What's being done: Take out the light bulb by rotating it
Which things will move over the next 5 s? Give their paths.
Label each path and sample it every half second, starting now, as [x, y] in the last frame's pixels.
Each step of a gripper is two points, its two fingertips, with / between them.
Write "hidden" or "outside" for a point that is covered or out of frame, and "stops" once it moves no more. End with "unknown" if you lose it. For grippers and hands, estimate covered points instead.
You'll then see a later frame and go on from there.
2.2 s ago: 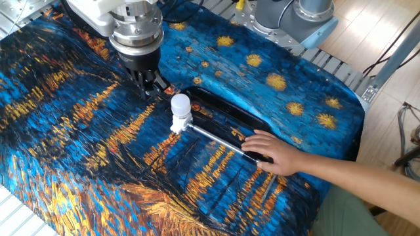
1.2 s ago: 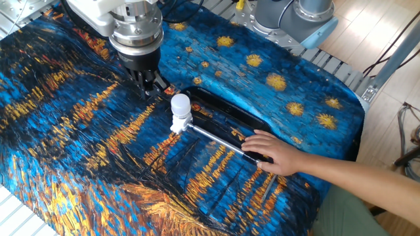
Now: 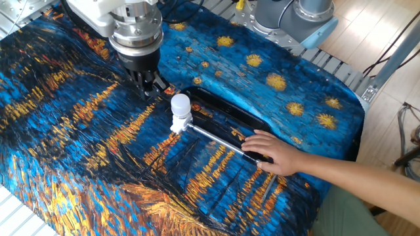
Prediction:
gripper: [148, 97]/[146, 95] [159, 103]/[141, 90] [165, 101]/[140, 86] [164, 99]/[145, 88] [161, 98]/[148, 89] [163, 96]/[142, 83] [155, 91]/[154, 90] [160, 96]/[146, 87] [170, 92]/[140, 76] [156, 89]/[156, 89] [156, 91]/[156, 91]

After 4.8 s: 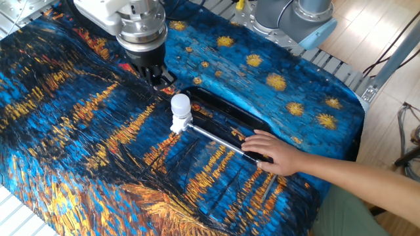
gripper: [156, 90]/[156, 90] [156, 93]/[156, 93] [156, 94]/[156, 94] [155, 96]/[155, 95] [152, 96]/[152, 96] [151, 97]/[151, 97] [153, 97]/[151, 96] [170, 97]/[159, 90] [186, 94]/[173, 87] [191, 89]/[176, 81] [194, 88]/[177, 81]

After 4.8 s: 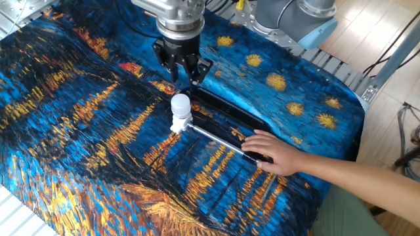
gripper: [193, 87]/[176, 79] [194, 92]/[177, 84] [194, 96]/[177, 88] [195, 94]/[178, 87] [193, 94]/[176, 87] [190, 98]/[173, 90] [190, 101]/[172, 94] [189, 104]/[172, 96] [189, 107]/[172, 99] [188, 108]/[171, 101] [186, 107]/[175, 102]

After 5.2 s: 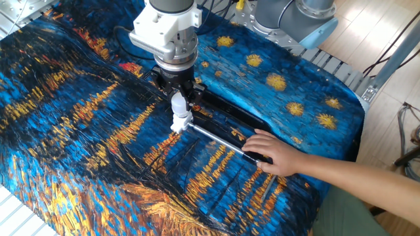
gripper: [184, 105]/[175, 101] [183, 106]/[173, 101] [181, 104]/[171, 100] [180, 105]/[170, 101] [176, 103]/[173, 102] [174, 102]/[174, 102] [174, 104]/[174, 104] [173, 105]/[173, 105] [173, 104]/[173, 104] [173, 109]/[172, 109] [173, 112]/[172, 113]

